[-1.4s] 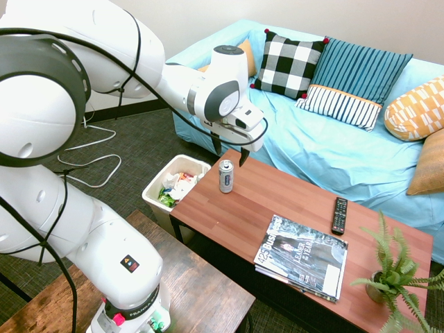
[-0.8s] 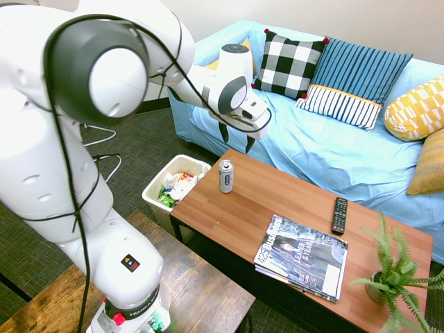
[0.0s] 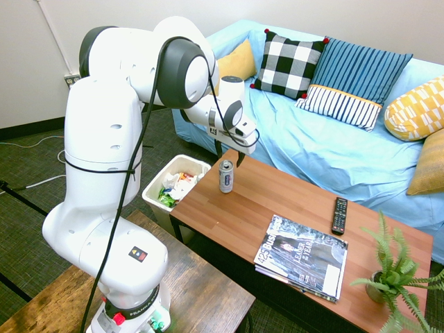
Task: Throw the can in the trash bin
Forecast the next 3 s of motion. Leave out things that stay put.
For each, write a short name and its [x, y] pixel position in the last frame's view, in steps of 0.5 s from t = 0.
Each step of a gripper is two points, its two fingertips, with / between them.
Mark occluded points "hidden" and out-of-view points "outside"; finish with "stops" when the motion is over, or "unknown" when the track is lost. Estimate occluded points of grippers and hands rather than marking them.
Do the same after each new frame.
silver drink can: [226, 176] [226, 176] [226, 176] [226, 169] [212, 150] [187, 145] [174, 153]
gripper: [239, 166]/[223, 158] [236, 172]/[220, 164] [236, 175]/[220, 166] [233, 171]/[222, 165] [219, 142]/[208, 138] [186, 139]/[175, 137] [178, 148]/[168, 146]

